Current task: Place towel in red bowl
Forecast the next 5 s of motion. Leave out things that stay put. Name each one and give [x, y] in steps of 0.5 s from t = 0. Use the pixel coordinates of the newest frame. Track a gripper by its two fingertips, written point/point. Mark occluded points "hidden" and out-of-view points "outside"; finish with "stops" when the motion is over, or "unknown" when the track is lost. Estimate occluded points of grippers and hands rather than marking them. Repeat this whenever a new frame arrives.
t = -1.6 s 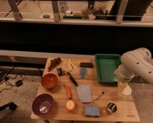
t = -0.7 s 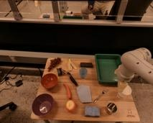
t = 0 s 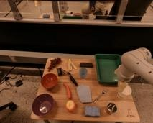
robot's right gripper: [120, 91]/[115, 73] [118, 91]/[113, 74] [114, 92]/[108, 75] [107, 92]/[102, 75] [100, 95]/[94, 78] [96, 100]/[90, 83] [95, 100]/[88, 83] [92, 101]/[87, 84] [89, 101]/[84, 85] [86, 103]/[82, 87] [83, 103]/[78, 88]

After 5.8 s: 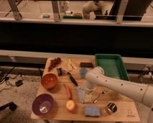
light blue-gray towel: [85, 94] [83, 94] [82, 92] [74, 90] [61, 89] [52, 86] [50, 84] [47, 82] [43, 82] [44, 80] [44, 79]
robot's right gripper: [85, 101]/[81, 90] [83, 96]/[82, 94] [83, 93]/[83, 93] [76, 90]/[76, 89] [61, 88]/[61, 87] [51, 85]/[51, 84] [51, 83]/[51, 83] [50, 80]/[49, 80] [44, 83]/[43, 82] [45, 79]/[45, 78] [48, 82]/[42, 75]

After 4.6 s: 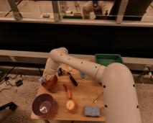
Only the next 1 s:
robot's right gripper: [46, 79]/[44, 78] [48, 83]/[42, 75] [50, 84]/[40, 73]

